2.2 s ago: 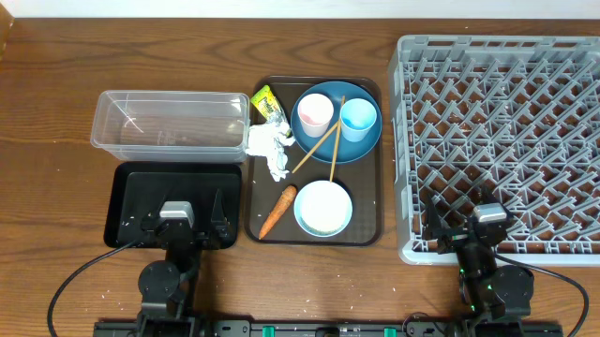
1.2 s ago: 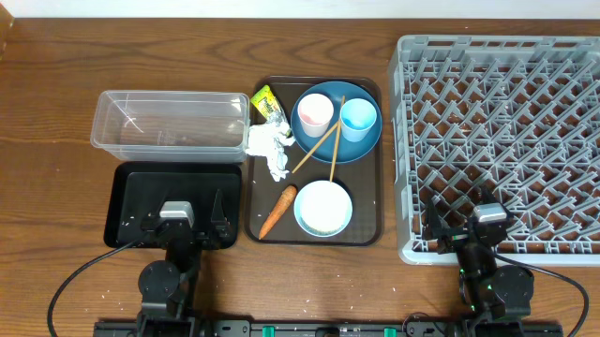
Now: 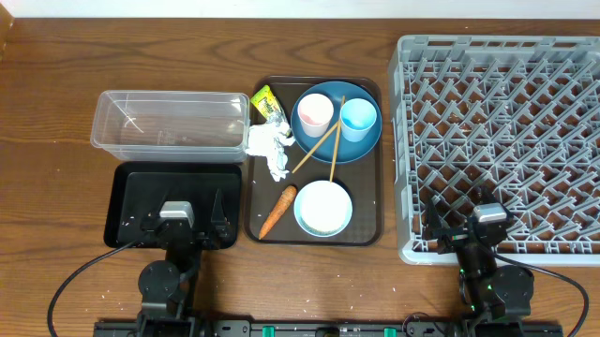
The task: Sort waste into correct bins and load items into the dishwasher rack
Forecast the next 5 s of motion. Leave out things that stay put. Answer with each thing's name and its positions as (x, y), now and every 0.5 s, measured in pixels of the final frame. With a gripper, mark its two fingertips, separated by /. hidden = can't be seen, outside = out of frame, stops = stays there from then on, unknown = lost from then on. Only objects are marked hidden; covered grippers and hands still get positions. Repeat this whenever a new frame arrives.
robot's left gripper: (170, 193)/(218, 192) (170, 193)/(218, 192) (170, 193)/(218, 192) (170, 193)/(218, 192) (170, 193)/(218, 192) (194, 192)/(236, 195) (213, 207)/(251, 213) (197, 220)/(245, 215) (201, 202)/(249, 195) (214, 190)/(258, 189) (232, 187)/(263, 190)

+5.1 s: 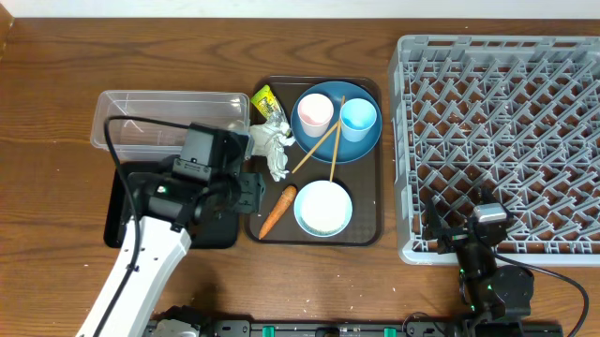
robot's left gripper: (237, 187)/(263, 189) (244, 177)/(285, 186) (256, 193)/(279, 199) (263, 201)/(279, 205) (267, 204)/(283, 208) (270, 213)/(285, 217) (274, 212)/(288, 217) (275, 212)/(285, 215) (278, 205)/(285, 207) (228, 189)/(237, 190) (191, 194)/(199, 193)

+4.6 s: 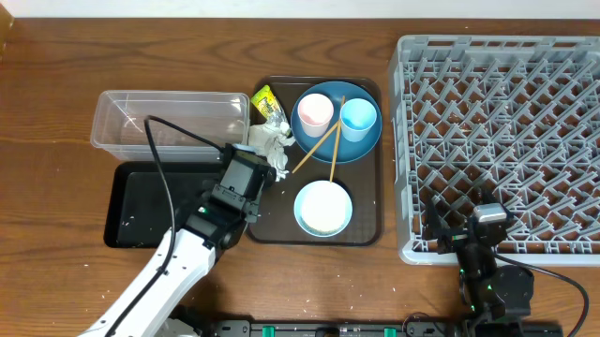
orange carrot: hidden hidden (201, 208) (198, 212) (187, 216) hidden (182, 216) (182, 216) hidden hidden hidden
robot's left gripper: (223, 187)/(231, 188) (186, 196)/(194, 195) (189, 204)/(198, 203) (186, 206)/(203, 204) (188, 202)/(205, 199) (232, 164)/(248, 162) (259, 159)/(274, 159) (264, 158)/(279, 158) (267, 160)/(282, 159) (273, 161)/(274, 161) (260, 173)/(261, 173)

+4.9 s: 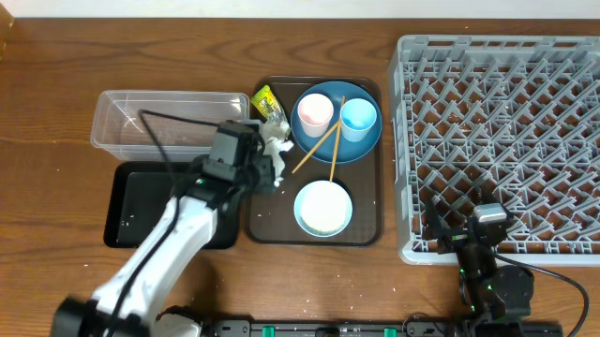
twisted white tissue: (277, 159) (270, 147) (250, 131) (191, 108) (188, 114) hidden (187, 135) stops
robot's left gripper: (263, 168)/(264, 168) (254, 183)/(255, 183) (231, 136)/(232, 135) (188, 123)/(189, 122) (184, 126)/(185, 126) (174, 131)/(195, 122) (225, 122)/(248, 122) (253, 135)/(274, 140) (256, 133)/(276, 141) (262, 139)/(280, 150) (264, 138)/(281, 150)

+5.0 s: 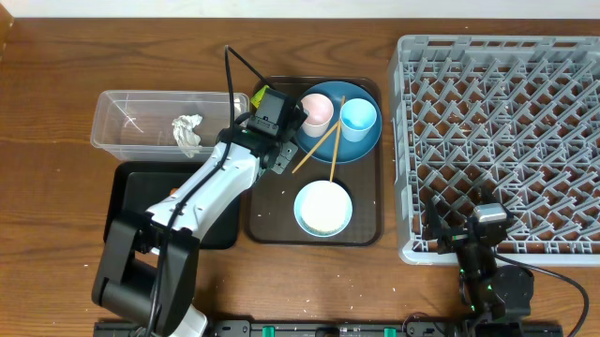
robot's left gripper: (264, 138)/(281, 150) (267, 131)/(283, 142) (269, 134)/(285, 146) (267, 139)/(280, 149) (272, 145)/(273, 146) (272, 145)/(272, 146) (267, 135)/(268, 135) (261, 120)/(262, 121) (202, 102)/(203, 102) (185, 116)/(189, 115) (182, 115)/(207, 108)

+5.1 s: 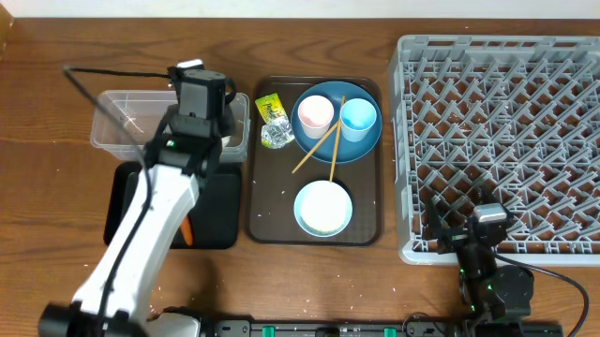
yellow foil wrapper: (275, 121) (275, 121) (275, 121) (275, 121) (275, 121) (277, 121) (280, 121) (283, 121) (263, 107) (232, 97) (199, 102)
robot's left gripper: (192, 111)/(217, 104) (237, 130)/(258, 126) (258, 133)/(279, 130) (261, 138)/(281, 135) (261, 137)/(281, 134) (258, 138)/(278, 135) (261, 140)/(276, 137) (268, 138)/(269, 138) (260, 123)/(261, 123) (210, 121)/(212, 121) (173, 130)/(175, 129)

